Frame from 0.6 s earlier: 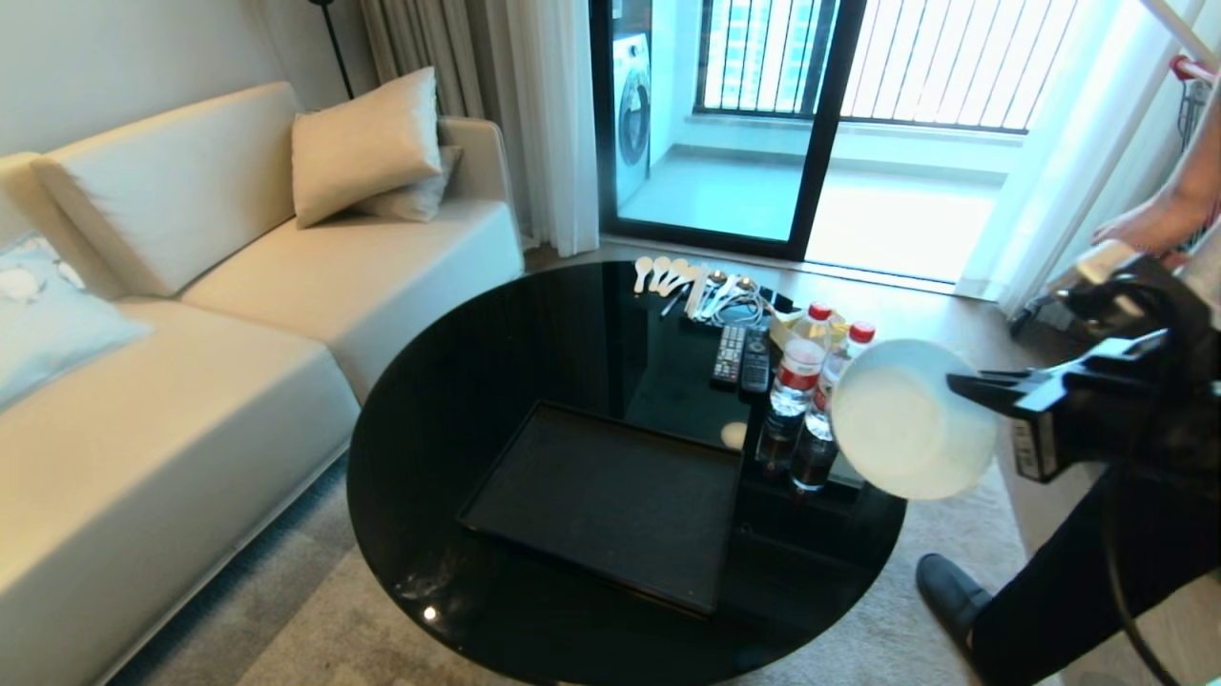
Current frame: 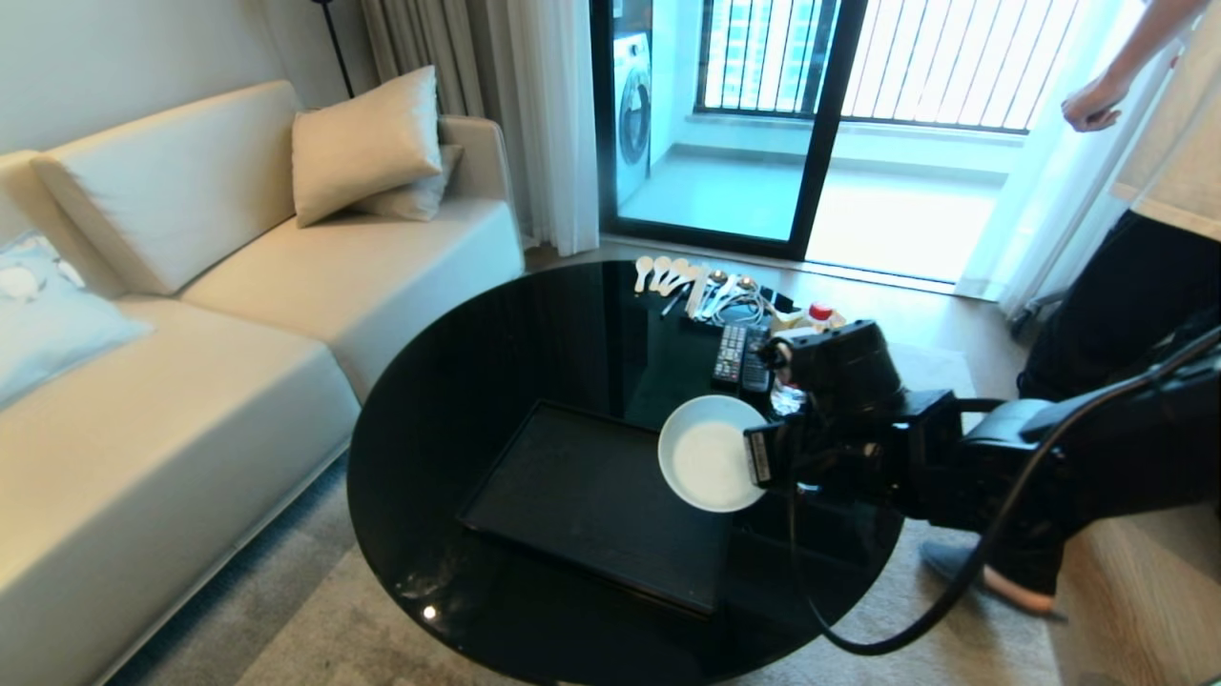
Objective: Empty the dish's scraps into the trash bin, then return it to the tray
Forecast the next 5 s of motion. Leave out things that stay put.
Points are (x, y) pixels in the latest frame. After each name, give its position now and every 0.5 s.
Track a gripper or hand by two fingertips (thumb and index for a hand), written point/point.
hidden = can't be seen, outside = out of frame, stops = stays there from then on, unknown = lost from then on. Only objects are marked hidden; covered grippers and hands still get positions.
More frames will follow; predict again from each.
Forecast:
white bowl: (715, 454) (682, 471) (649, 487) stops
person's hand: (1118, 116)/(1089, 128) outside outside outside outside outside outside outside (1158, 130)/(1141, 137) (1175, 119)/(1158, 124) (1186, 121)/(1169, 124)
robot's right gripper: (762, 436)/(764, 436) (726, 489)/(727, 489) (690, 482)/(692, 482) (681, 491)/(683, 491) (689, 495)/(691, 495) (673, 490)/(708, 493) (659, 460)/(719, 466) (672, 436)/(748, 443) (732, 449)/(772, 449) (889, 412)/(891, 412) (1168, 487)/(1171, 487)

